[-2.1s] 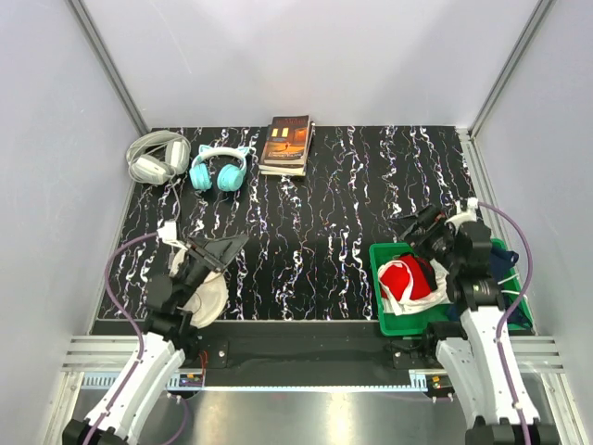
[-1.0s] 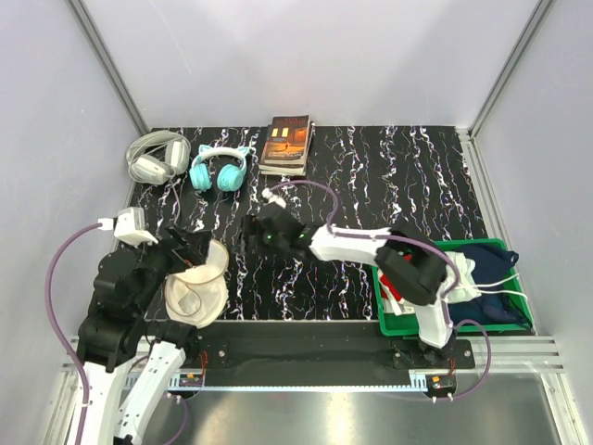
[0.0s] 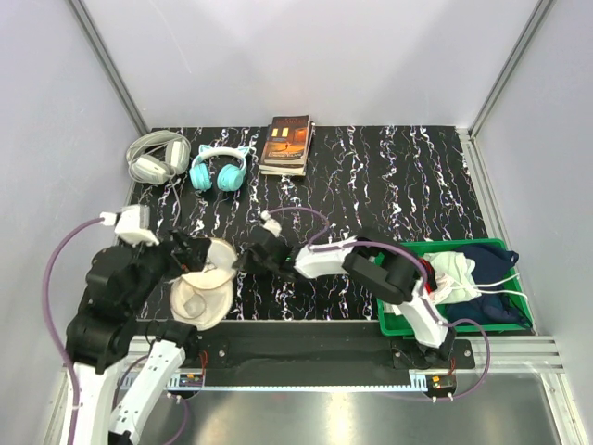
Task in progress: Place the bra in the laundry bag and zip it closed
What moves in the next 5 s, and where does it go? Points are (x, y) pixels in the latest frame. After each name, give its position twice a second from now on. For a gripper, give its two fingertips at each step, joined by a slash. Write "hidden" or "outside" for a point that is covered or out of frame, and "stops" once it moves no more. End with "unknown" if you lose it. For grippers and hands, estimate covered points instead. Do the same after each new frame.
round white mesh laundry bag: (204, 285) (255, 273) (276, 268) (277, 266) (268, 265) (269, 259) (271, 253) (277, 260) (276, 266) stops
robot's left gripper: (178, 241)/(210, 238) (241, 253)/(266, 258) (282, 258)/(309, 277) (287, 245)/(291, 247) (273, 229)/(273, 229) (272, 227)/(272, 227) (239, 220)/(239, 220) (231, 247)/(241, 241) (225, 245)/(247, 235) (285, 239)/(306, 245) (291, 244)/(312, 251)
robot's right gripper: (236, 265)/(236, 265) (302, 241)/(302, 241) (313, 239)/(313, 239) (320, 238)/(327, 242) (316, 253)/(334, 258) (278, 277)/(292, 281) (307, 270)/(307, 270) (304, 252)/(304, 252) (315, 253)/(344, 249) (384, 259)/(407, 271) (400, 274)/(419, 288)

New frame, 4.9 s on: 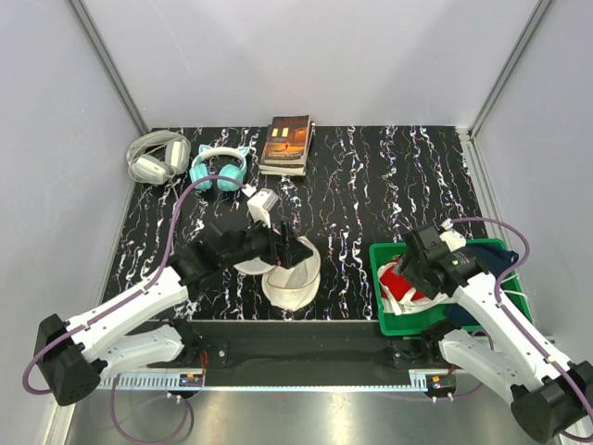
white bra: (426, 290) (433, 284) (440, 277) (434, 249) (383, 181) (343, 169) (339, 183) (334, 188) (341, 194) (340, 200) (334, 207)
robot's left gripper: (291, 244)/(312, 251) (293, 243)/(313, 250) (307, 246)/(326, 256) (308, 244)/(328, 255) (281, 215)/(301, 213) (273, 210)/(291, 201) (290, 211)/(303, 204) (291, 216)/(305, 208) (297, 209)/(312, 200) (296, 211)/(312, 202) (290, 216)/(310, 206)
robot's right gripper: (399, 273)/(418, 287) (407, 284)/(414, 289) (441, 250)/(441, 250) (473, 196)/(473, 196) (385, 108)/(385, 108) (349, 105)/(349, 105) (337, 129)/(337, 129) (354, 153)/(354, 153) (351, 157)/(351, 157) (331, 175)/(331, 175) (340, 168)/(356, 182)

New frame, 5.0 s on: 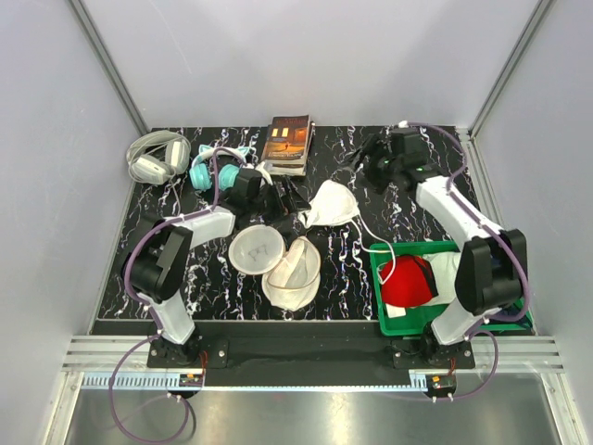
robot's left gripper: (290, 216)/(310, 206) (294, 207)/(315, 200) (300, 209)/(311, 207) (304, 206)/(308, 206) (303, 208)/(311, 207) (290, 196)/(314, 196) (288, 208)/(310, 207) (285, 204)/(308, 200) (289, 208)/(311, 204) (295, 217)/(314, 214) (301, 224)/(318, 222)
robot's right gripper: (340, 168)/(356, 182) (344, 186)/(360, 193) (346, 203)/(354, 206) (349, 208)/(351, 209) (344, 215)/(347, 217) (344, 204)/(362, 214) (340, 205)/(352, 214) (335, 208)/(335, 208) (341, 200)/(341, 200) (342, 209)/(342, 209) (340, 213)/(340, 213)

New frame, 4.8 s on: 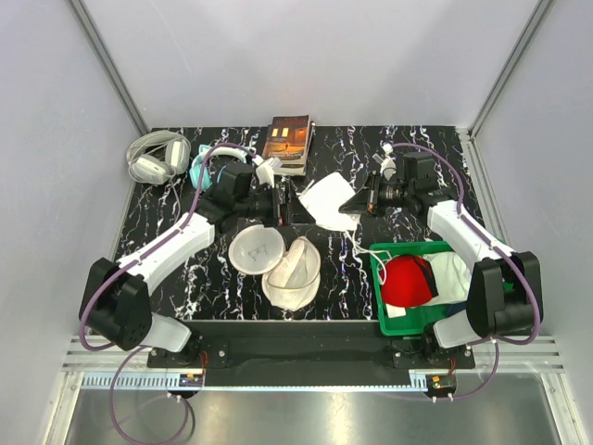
white bra: (332, 205) (329, 210) (319, 213) (307, 209) (301, 190) (297, 174) (296, 175) (297, 181) (296, 177) (295, 173) (297, 185)
robot's left gripper: (296, 223)/(315, 221) (307, 225)/(319, 223) (307, 224)/(307, 224) (294, 218)/(294, 218) (291, 213)/(291, 213) (282, 181)/(282, 182) (280, 184)/(280, 184) (282, 189)/(282, 189) (283, 187)/(283, 187) (281, 182)/(281, 182) (279, 185)/(279, 185)
robot's right gripper: (340, 211)/(340, 211) (335, 217)/(335, 217) (333, 227)/(341, 229) (324, 261)/(338, 248) (319, 258)/(332, 240) (322, 263)/(326, 256) (323, 266)/(332, 247) (314, 254)/(322, 232) (300, 265)/(304, 241) (302, 272)/(305, 261) (298, 270)/(298, 270)

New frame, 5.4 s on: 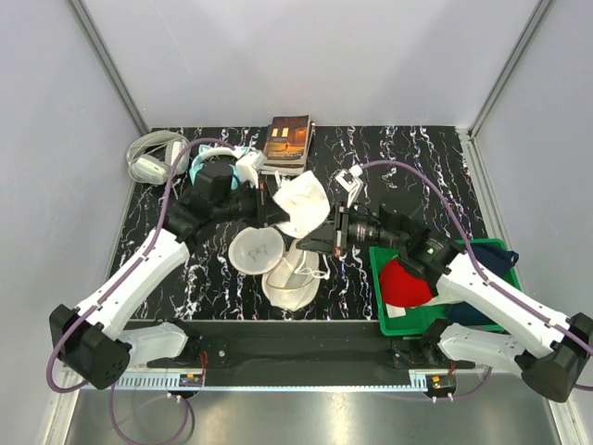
white bra: (302, 208) (304, 227) (309, 237) (306, 240) (301, 244) (297, 236) (290, 218) (289, 206) (290, 207) (288, 217) (285, 234)
robot's left gripper: (288, 216)/(288, 216) (295, 236)/(295, 236) (299, 243)/(299, 243) (294, 250)/(294, 250) (289, 254)/(289, 254) (284, 248)/(284, 248) (280, 230)/(280, 230) (280, 220)/(280, 220) (280, 219)/(280, 219) (282, 232)/(282, 231) (277, 245)/(278, 245)
robot's right gripper: (297, 244)/(297, 244) (298, 230)/(301, 230) (290, 216)/(301, 219) (278, 209)/(294, 212) (274, 196)/(292, 199) (293, 245)/(309, 242) (302, 273)/(316, 260) (295, 259)/(307, 244) (299, 257)/(299, 257) (291, 229)/(291, 229) (277, 233)/(277, 233)

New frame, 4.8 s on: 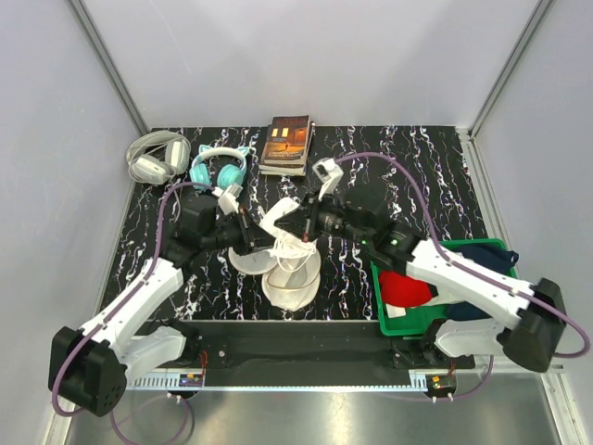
white bra: (287, 231) (281, 239) (277, 239) (275, 247) (281, 254) (292, 265) (291, 267) stops
robot's left gripper: (279, 242)/(279, 242) (275, 249)/(275, 248) (265, 250)/(265, 250) (263, 260)/(264, 260) (269, 264)/(269, 264) (284, 282)/(284, 282) (270, 285)/(285, 280) (241, 281)/(266, 270) (233, 273)/(251, 258) (239, 260)/(248, 254) (239, 252)/(242, 250)
robot's right gripper: (276, 221)/(276, 221) (276, 239)/(291, 234) (298, 236)/(322, 233) (316, 266)/(332, 267) (311, 272)/(311, 272) (311, 271)/(311, 271) (312, 271)/(312, 271) (313, 272)/(313, 272) (314, 272)/(316, 273) (308, 240)/(326, 238) (271, 247)/(281, 245)

